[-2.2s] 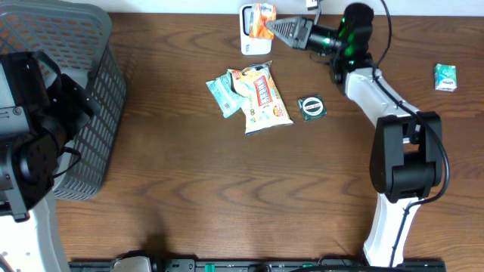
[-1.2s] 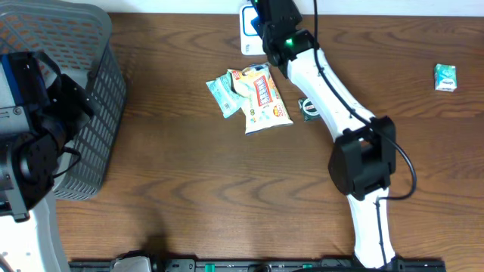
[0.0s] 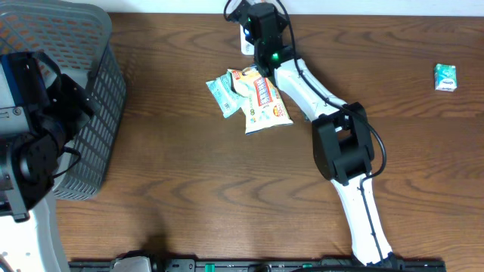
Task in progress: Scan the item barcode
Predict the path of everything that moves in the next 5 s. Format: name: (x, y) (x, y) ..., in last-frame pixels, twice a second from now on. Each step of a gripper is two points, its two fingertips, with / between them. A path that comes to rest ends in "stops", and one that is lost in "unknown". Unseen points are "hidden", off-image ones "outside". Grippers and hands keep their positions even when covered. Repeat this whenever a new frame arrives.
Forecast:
dark green box with round white label: (312, 107) (312, 107) (312, 107) (312, 107) (312, 107) (312, 107) (319, 104) (327, 101) (329, 100) (315, 103) (309, 101)
robot's right gripper: (269, 13)/(269, 13) (383, 32)/(383, 32) (435, 66)/(471, 72) (380, 58)/(403, 71) (321, 96)/(340, 103) (301, 119)/(301, 119) (308, 115)/(308, 115) (327, 88)/(346, 95) (321, 90)/(347, 103) (305, 94)/(322, 100) (301, 87)/(323, 85)

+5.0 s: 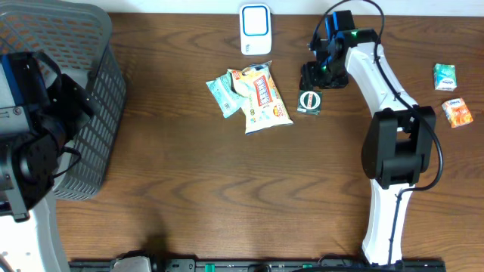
dark green box with round white label: (309, 101) (309, 101) (309, 101) (316, 101) (322, 101) (324, 101) (324, 103) (325, 104) (316, 104) (306, 104) (283, 84)
robot's right gripper: (301, 87)/(323, 85) (303, 94)/(312, 95) (292, 100)/(292, 100) (317, 113)/(317, 113) (318, 88)/(344, 92) (308, 90)/(339, 103) (316, 94)/(339, 108) (318, 97)/(336, 107) (318, 100)/(335, 107) (298, 96)/(312, 103) (273, 70)/(280, 82)

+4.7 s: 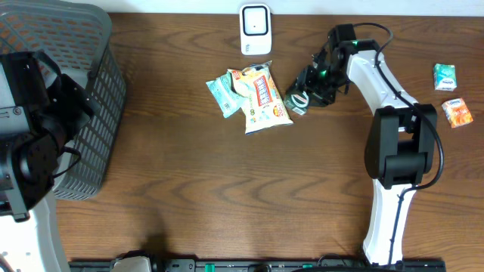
dark green box with round white label: (297, 101) (274, 73) (261, 63) (255, 60) (248, 58) (250, 50) hidden hidden hidden hidden hidden
robot's right gripper: (288, 92)/(301, 101) (269, 59)/(272, 73) (258, 49)/(260, 68) (253, 42)/(254, 62) (230, 43)/(236, 58) (249, 44)/(262, 51) (246, 3)/(265, 4) (250, 1)/(269, 1) (249, 9)/(267, 8) (282, 5)/(300, 6) (407, 34)/(427, 38)

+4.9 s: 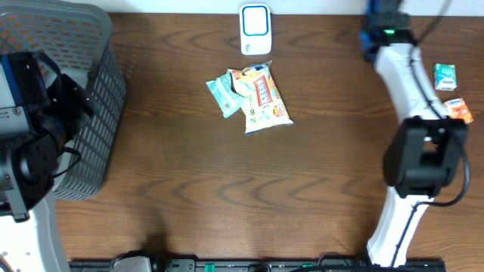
large pale yellow bag: (261, 98) (261, 98) (261, 98) (261, 98) (261, 98) (261, 99) (262, 101) (263, 104) (263, 106) stops
robot's right gripper: (386, 22)/(406, 25) (429, 56)/(467, 68) (379, 63)/(407, 71) (309, 80)/(317, 81) (283, 82)/(283, 82) (273, 91)/(273, 91) (279, 124)/(279, 124) (271, 66)/(271, 66) (266, 99)/(266, 99) (266, 98)/(266, 98) (266, 138)/(266, 138)

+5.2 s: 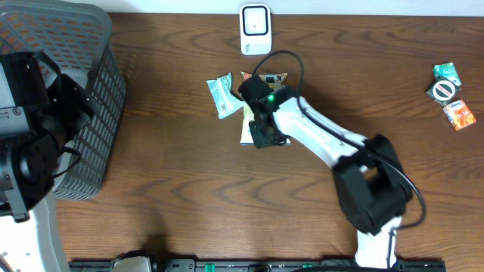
large pale yellow bag: (265, 109) (265, 109) (267, 111) (268, 112) (276, 117) (282, 121) (284, 122) (289, 118) (284, 122) (280, 124) (279, 124)
robot's right gripper: (269, 138)/(269, 138) (258, 76)/(264, 76) (262, 101)/(269, 100) (262, 83)/(275, 82) (269, 119)/(276, 117) (260, 103)/(287, 97) (254, 126)/(282, 110) (278, 119)/(281, 117) (271, 110)/(271, 110) (278, 104)/(289, 104) (252, 123)/(286, 113)

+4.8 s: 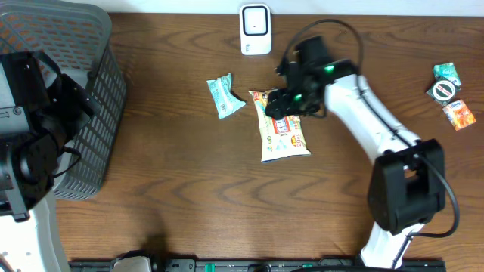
large pale yellow bag: (279, 124) (279, 123) (283, 120) (291, 114) (287, 116) (287, 116) (281, 118) (275, 113) (299, 99) (308, 98) (287, 117)
robot's right gripper: (266, 113)/(290, 109) (251, 126)/(283, 115) (278, 122)/(287, 119) (279, 113)/(279, 113) (277, 107)/(288, 106) (290, 99)/(319, 101) (283, 109)/(297, 112) (271, 111)/(271, 111) (311, 85)/(311, 85) (311, 96)/(311, 96) (256, 129)/(276, 116)

